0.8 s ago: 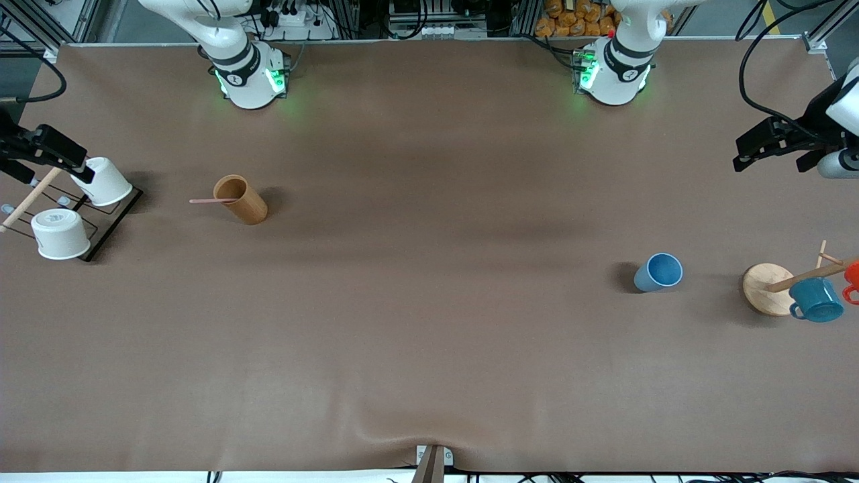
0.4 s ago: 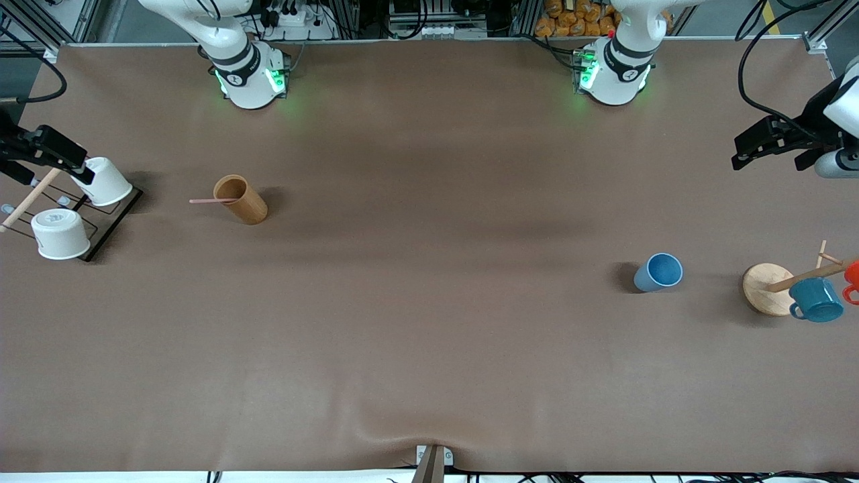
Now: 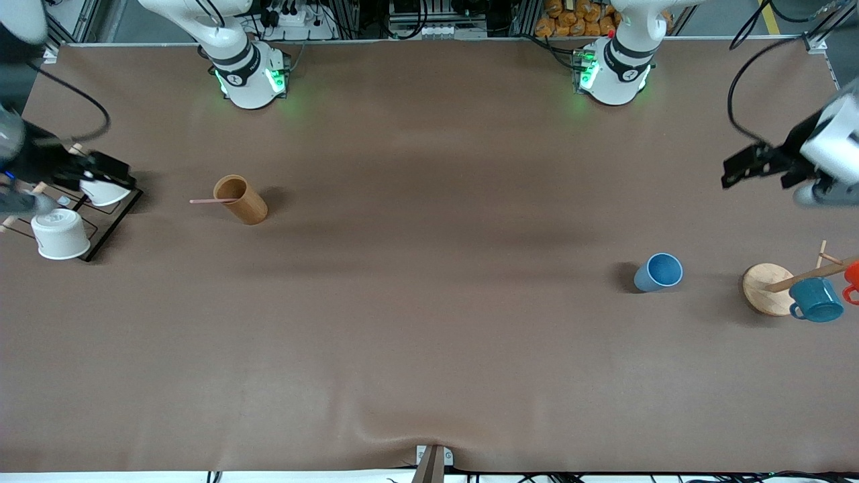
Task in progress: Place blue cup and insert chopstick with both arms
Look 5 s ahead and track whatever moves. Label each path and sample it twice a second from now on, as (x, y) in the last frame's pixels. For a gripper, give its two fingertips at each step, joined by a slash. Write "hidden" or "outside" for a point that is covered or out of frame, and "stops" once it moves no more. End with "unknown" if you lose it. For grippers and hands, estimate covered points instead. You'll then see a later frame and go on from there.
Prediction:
blue cup: (658, 272) (658, 272) (658, 272) (658, 272) (642, 269) (554, 247) (482, 230) (446, 221) stops
pink chopstick: (220, 201) (220, 201) (220, 201) (220, 201) (220, 201) (216, 189) (198, 181) (243, 200) (310, 215) (358, 213) (401, 208)
robot's left gripper: (724, 186)/(779, 186) (685, 243)/(729, 242) (663, 266)/(701, 264) (664, 276)/(690, 275) (666, 276)/(668, 276) (571, 252)/(573, 252) (488, 225)/(490, 225) (457, 219)/(459, 219) (445, 224)/(461, 221) (447, 231)/(485, 222) (485, 242)/(526, 228)
robot's right gripper: (83, 187)/(133, 185) (152, 212)/(190, 215) (179, 208)/(200, 213) (194, 202)/(207, 205) (203, 200)/(206, 200) (194, 188)/(198, 189) (155, 169)/(159, 169) (208, 185)/(212, 186) (283, 209)/(286, 211) (350, 207)/(353, 209) (378, 199)/(381, 201)

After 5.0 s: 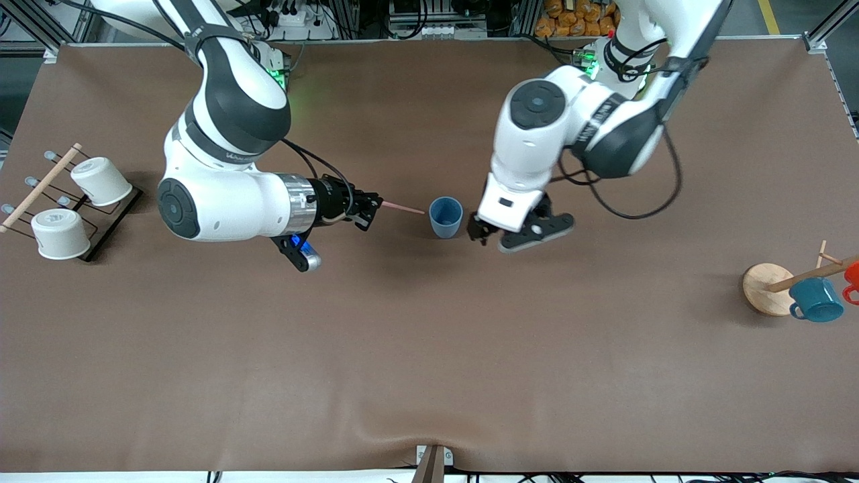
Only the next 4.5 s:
pink chopstick: (401, 208) (419, 211) (431, 212) stops
robot's left gripper: (485, 242)/(526, 228) (554, 259)/(600, 250) (607, 254)/(656, 246) (632, 229)/(686, 222) (693, 207)/(750, 204) (712, 192)/(770, 190) (719, 178)/(777, 175) (719, 176)/(777, 173) stops
robot's right gripper: (378, 199)/(381, 201) (409, 199)/(412, 202) (412, 202)/(419, 208) (352, 184)/(379, 213) (212, 204)/(243, 232) (102, 208)/(150, 213) (63, 184)/(114, 184) (71, 177)/(124, 176) stops

